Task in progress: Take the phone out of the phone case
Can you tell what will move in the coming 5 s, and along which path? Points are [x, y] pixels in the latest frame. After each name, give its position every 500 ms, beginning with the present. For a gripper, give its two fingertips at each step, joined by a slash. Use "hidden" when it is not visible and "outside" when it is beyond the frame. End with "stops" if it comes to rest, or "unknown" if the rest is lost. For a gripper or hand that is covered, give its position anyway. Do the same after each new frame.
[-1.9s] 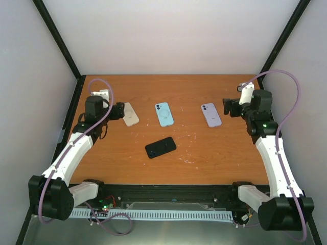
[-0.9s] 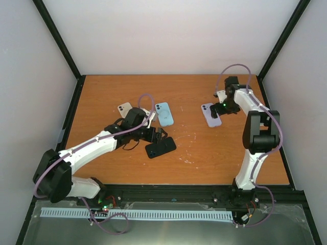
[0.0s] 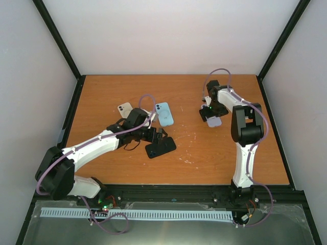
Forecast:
lavender phone case: [211, 115] [211, 115] [211, 115] [211, 115] [211, 115] [211, 115] [205, 129] [196, 146] [192, 154] [190, 156] [189, 157]
phone with black screen: [211, 115] [211, 115] [211, 115] [211, 115] [211, 115] [211, 115] [205, 129] [196, 146] [192, 154] [190, 156] [189, 157]
robot's left gripper: [153, 132]/[167, 136] [152, 131]/[167, 135] [159, 113]/[174, 115] [155, 115]/[171, 119] [154, 117]/[169, 119] [154, 118]/[169, 121] [156, 117]/[171, 120] [171, 139]/[175, 151] [177, 147]/[178, 159] [180, 151]/[179, 161] [179, 155]/[179, 158]
robot's right gripper: [204, 121]/[219, 116] [205, 121]/[218, 117] [204, 123]/[212, 121] [199, 114]/[215, 110] [202, 116]/[217, 113] [204, 119]/[217, 115] [201, 131]/[211, 126] [195, 151]/[199, 142] [192, 161]/[193, 151] [189, 163]/[190, 153] [189, 163]/[190, 154]

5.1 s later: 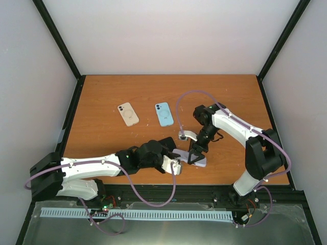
lavender phone case: [190, 158] [186, 154] [185, 151] [183, 154] [181, 155] [184, 146] [189, 121] [186, 99] [183, 102] [181, 103] [170, 109]
phone with black screen: [190, 158] [186, 154] [185, 151] [183, 155] [181, 156] [184, 147] [189, 121] [186, 99] [183, 102] [181, 103] [170, 109]
robot's left gripper: [179, 155]/[179, 158] [173, 153]/[173, 155] [175, 150]/[175, 153] [172, 154]/[172, 156] [171, 154]/[172, 156] [169, 146]/[172, 153] [145, 100]/[158, 102] [160, 101]/[166, 100] [175, 95]/[176, 95] [176, 96]/[176, 96] [166, 101]/[166, 102]
robot's right gripper: [189, 163]/[190, 154] [186, 155]/[186, 143] [193, 144]/[194, 132] [197, 152]/[197, 144] [195, 154]/[194, 148] [194, 150]/[194, 148] [203, 119]/[204, 118] [198, 105]/[199, 105] [196, 109]/[196, 109] [195, 111]/[195, 111] [196, 128]/[197, 120]

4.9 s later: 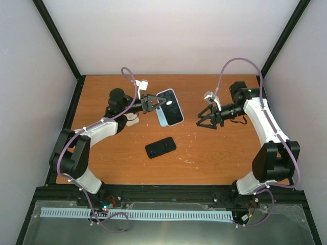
lavender phone case: [170, 107] [167, 120] [165, 124] [165, 124] [164, 124] [164, 126] [164, 123] [165, 119] [166, 114] [166, 112] [173, 112]
phone with black screen: [170, 107] [167, 120] [165, 124] [165, 124] [164, 124] [164, 126] [164, 123] [165, 119] [166, 114] [166, 112] [173, 112]
robot's left gripper: [166, 100]/[166, 100] [165, 112]/[164, 112] [164, 113]/[163, 114] [163, 113]/[163, 114] [163, 114]/[163, 115] [162, 118]/[162, 118] [162, 114]/[161, 115] [162, 112]/[162, 113] [164, 107]/[163, 107] [164, 106]/[164, 106] [169, 102]/[169, 103]
robot's right gripper: [197, 124]/[198, 117] [181, 147]/[179, 138] [176, 143]/[175, 137] [174, 144]/[173, 138] [174, 144]/[173, 141] [173, 144]/[172, 142] [174, 136]/[175, 132] [171, 126]/[173, 122] [170, 118]/[173, 115] [170, 116]/[172, 114] [175, 112]/[175, 112]

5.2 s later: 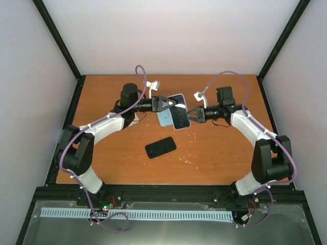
lavender phone case: [179, 112] [199, 119] [202, 120] [202, 126] [202, 126] [202, 126] [202, 126] stops
phone with black screen: [179, 112] [198, 119] [201, 120] [200, 126] [201, 126] [201, 126] [201, 126] [201, 125] [200, 125] stops
robot's left gripper: [172, 103]/[175, 103] [171, 118]/[179, 118] [189, 121]/[198, 126] [194, 125]/[202, 132] [195, 131]/[202, 137] [197, 132]/[202, 137] [198, 129]/[202, 134] [198, 128]/[202, 134] [197, 127]/[200, 132] [196, 126]/[199, 130] [197, 126]/[198, 127]
robot's right gripper: [184, 116]/[185, 115] [202, 123]/[203, 123] [203, 123]/[204, 123] [203, 130]/[204, 131] [204, 129]/[205, 130] [204, 129]/[205, 129] [203, 129]/[204, 129] [202, 129]/[203, 130] [201, 129]/[202, 129] stops

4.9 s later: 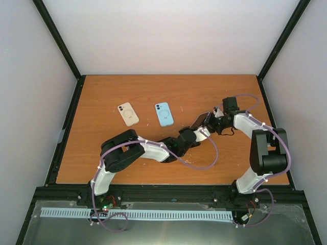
lavender phone case: [200, 124] [201, 125] [199, 120] [209, 116] [224, 112] [237, 109] [235, 113] stops
phone with black screen: [198, 124] [199, 125] [191, 116] [183, 110] [182, 111] [183, 114] [183, 114] [185, 119] [191, 120] [197, 119] [200, 119]
robot's left gripper: [197, 126]/[198, 127] [196, 126]/[197, 127] [186, 116]/[187, 117] [177, 112]/[179, 112] [176, 114]/[177, 115] [179, 117]/[180, 118] [179, 117]/[180, 117] [180, 121]/[181, 122] [189, 122]/[190, 123] [197, 123]/[198, 123] [199, 124]/[200, 125]
robot's right gripper: [200, 127]/[201, 127] [201, 128]/[202, 128] [202, 122]/[203, 122] [213, 121]/[214, 121] [244, 101]/[245, 102] [241, 112]/[241, 113] [238, 115]/[242, 118] [230, 107]/[237, 110] [206, 120]/[211, 124] [199, 118]/[205, 122] [199, 119]/[201, 121]

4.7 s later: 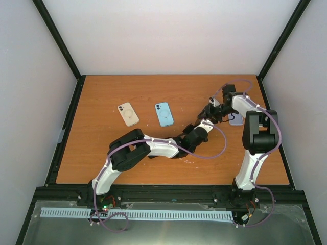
light blue cased phone: [164, 114] [164, 114] [164, 114] [164, 114] [164, 114] [164, 114] [164, 114] [164, 114] [164, 114] [164, 114] [160, 120]
robot's left gripper: [199, 123]/[200, 124] [200, 125]/[202, 127] [186, 122]/[197, 131] [172, 113]/[186, 120] [171, 116]/[184, 122] [166, 115]/[183, 122] [155, 109]/[170, 109] [157, 110]/[172, 107] [156, 115]/[170, 112] [156, 115]/[169, 112] [152, 119]/[166, 118]
robot's right gripper: [198, 118]/[202, 121] [199, 120]/[200, 121] [205, 117]/[206, 117] [203, 115]/[203, 115] [200, 115]/[200, 116] [199, 115]/[201, 118] [206, 117]/[211, 120] [206, 120]/[212, 122] stops

